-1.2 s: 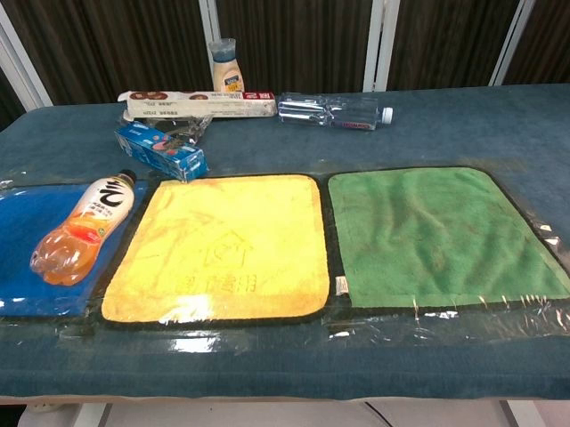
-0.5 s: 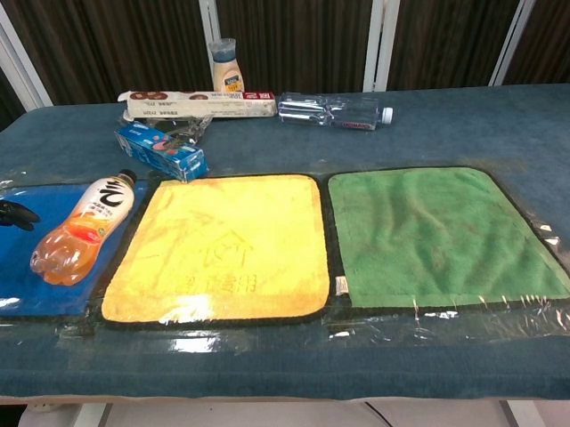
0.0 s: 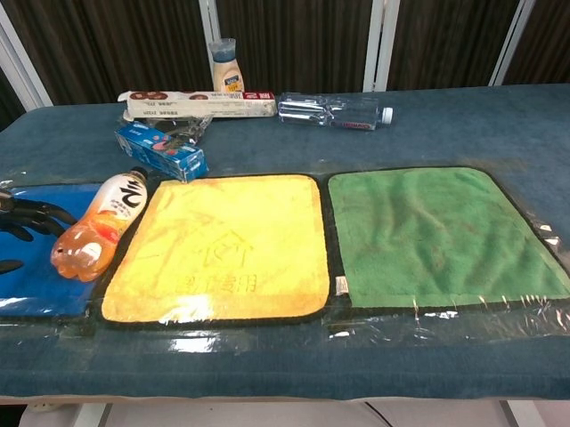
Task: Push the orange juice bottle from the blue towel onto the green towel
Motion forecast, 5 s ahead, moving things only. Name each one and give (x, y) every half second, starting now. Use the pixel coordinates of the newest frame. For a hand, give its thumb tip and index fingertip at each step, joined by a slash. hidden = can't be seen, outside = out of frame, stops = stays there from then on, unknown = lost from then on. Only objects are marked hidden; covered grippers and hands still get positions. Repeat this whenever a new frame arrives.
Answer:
orange juice bottle: (101, 225) (144, 221) (162, 216) (155, 219) (164, 222) (169, 224) (178, 233) (177, 241) (175, 241) (196, 239) (224, 237)
black robot hand: (23, 264)/(67, 235) (62, 265)/(109, 245) (92, 233)/(141, 208) (96, 201)/(135, 165) (116, 202)/(157, 163) (126, 183)/(175, 152) (126, 201)/(176, 167) (95, 216)/(152, 180) (80, 234)/(142, 193) (114, 235)/(177, 196) (150, 224)/(208, 188)

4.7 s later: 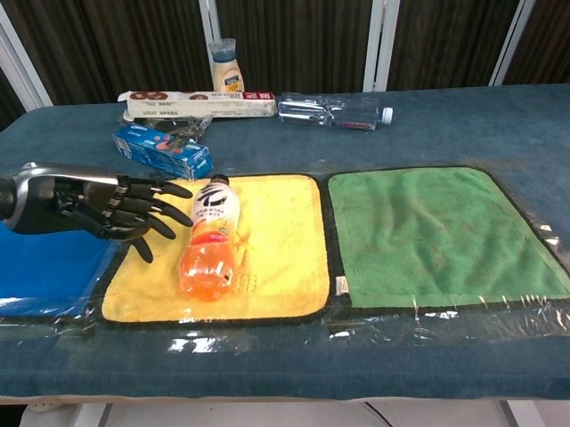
orange juice bottle: (211, 238) (233, 237) (251, 235) (269, 234) (281, 233) (295, 231) (319, 228) (338, 227) (362, 226) (386, 225) (412, 224)
black robot hand: (128, 234)/(192, 195) (165, 218)/(219, 183) (189, 215)/(241, 184) (207, 202)/(258, 173) (220, 199)/(268, 175) (238, 190)/(279, 173) (259, 193)/(294, 181) (278, 189)/(310, 180) (305, 196)/(335, 190) (332, 192)/(357, 187) (360, 197)/(381, 194)

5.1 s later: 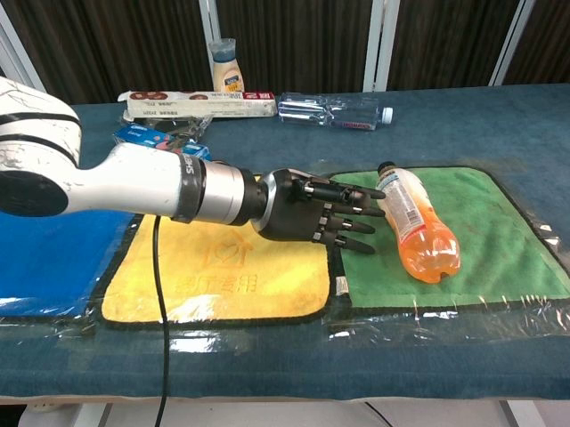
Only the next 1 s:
orange juice bottle: (417, 223) (434, 222) (426, 223)
black robot hand: (365, 197)/(386, 195) (381, 197)/(401, 191) (292, 187)/(338, 157)

